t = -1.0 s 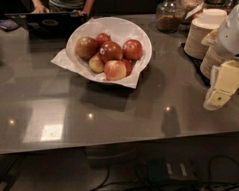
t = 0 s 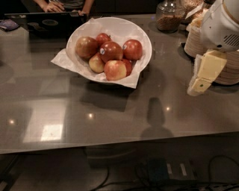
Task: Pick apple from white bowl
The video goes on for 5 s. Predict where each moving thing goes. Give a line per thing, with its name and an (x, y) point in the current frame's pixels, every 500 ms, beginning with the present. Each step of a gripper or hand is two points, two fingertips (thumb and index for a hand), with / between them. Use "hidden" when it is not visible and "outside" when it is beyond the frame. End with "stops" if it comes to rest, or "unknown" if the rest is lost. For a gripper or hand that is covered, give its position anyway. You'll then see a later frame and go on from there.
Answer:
robot gripper: (192, 93)/(188, 29) (177, 88)/(173, 25) (169, 86)/(164, 26) (163, 83)/(161, 26) (152, 73)/(151, 26) (146, 61)/(145, 34) (142, 59)/(141, 34) (140, 63)/(138, 28) (135, 63)/(134, 26) (131, 62)/(129, 28) (131, 64)/(130, 31)
human hand on the left: (63, 8)/(62, 12) (58, 10)/(54, 13) (64, 9)/(62, 12) (60, 10)/(56, 13) (49, 12)/(44, 13) (57, 10)/(52, 13) (64, 9)/(61, 12) (63, 10)/(60, 12) (66, 10)/(62, 13) (65, 9)/(61, 12) (63, 8)/(61, 12)

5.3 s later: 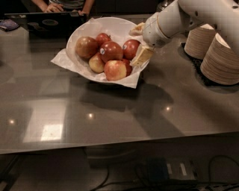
red apple with sticker: (133, 50) (133, 50) (132, 50) (132, 51) (132, 51) (132, 44) (135, 37) (135, 31) (134, 30) (134, 35) (136, 45)
robot gripper: (132, 65)/(130, 33) (132, 66)/(130, 37) (131, 67)/(129, 40) (130, 64)/(129, 41) (130, 63)/(129, 41) (130, 57)/(129, 34) (133, 50)/(133, 24) (133, 45)/(131, 18) (133, 46)/(129, 17) (133, 50)/(127, 20) (137, 60)/(129, 29)
human hand on the left: (62, 7)/(62, 11) (65, 8)/(63, 12) (63, 8)/(62, 12) (63, 8)/(61, 11) (65, 9)/(62, 12) (63, 8)/(62, 12) (62, 8)/(61, 12) (63, 8)/(62, 12) (57, 9)/(53, 12) (49, 10)/(45, 12) (45, 9)/(43, 12)

